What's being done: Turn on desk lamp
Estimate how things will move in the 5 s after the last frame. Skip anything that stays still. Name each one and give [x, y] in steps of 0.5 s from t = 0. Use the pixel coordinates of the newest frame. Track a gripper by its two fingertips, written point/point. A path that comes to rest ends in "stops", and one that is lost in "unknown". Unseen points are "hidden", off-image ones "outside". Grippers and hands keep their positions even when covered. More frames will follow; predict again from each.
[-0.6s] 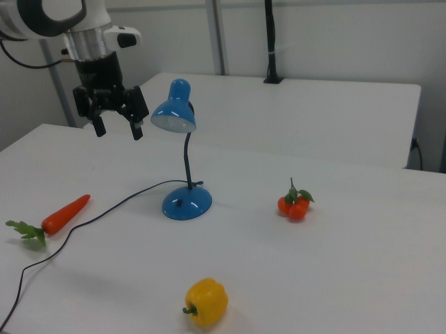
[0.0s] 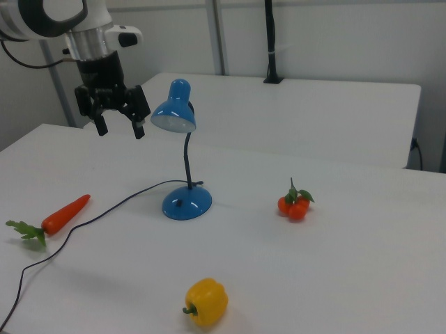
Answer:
gripper: [140, 137]/[107, 134] [140, 138]/[108, 135] [128, 143]/[123, 143] [127, 153]/[127, 153] [140, 189]/[139, 189] [154, 208]/[154, 208] [172, 211]/[172, 211] [181, 200]/[181, 199] stops

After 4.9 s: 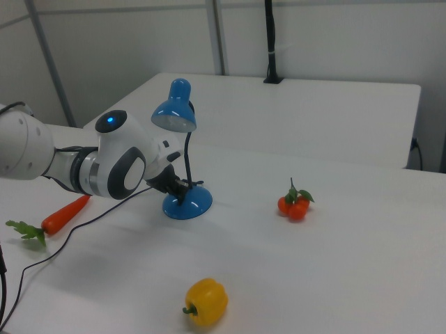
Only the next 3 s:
gripper: [183, 198]/[183, 198] [184, 198]/[183, 198] [182, 200]/[181, 199] [164, 204]/[164, 204] [140, 182]/[140, 182] [131, 156]/[131, 156] [122, 156]/[119, 156]

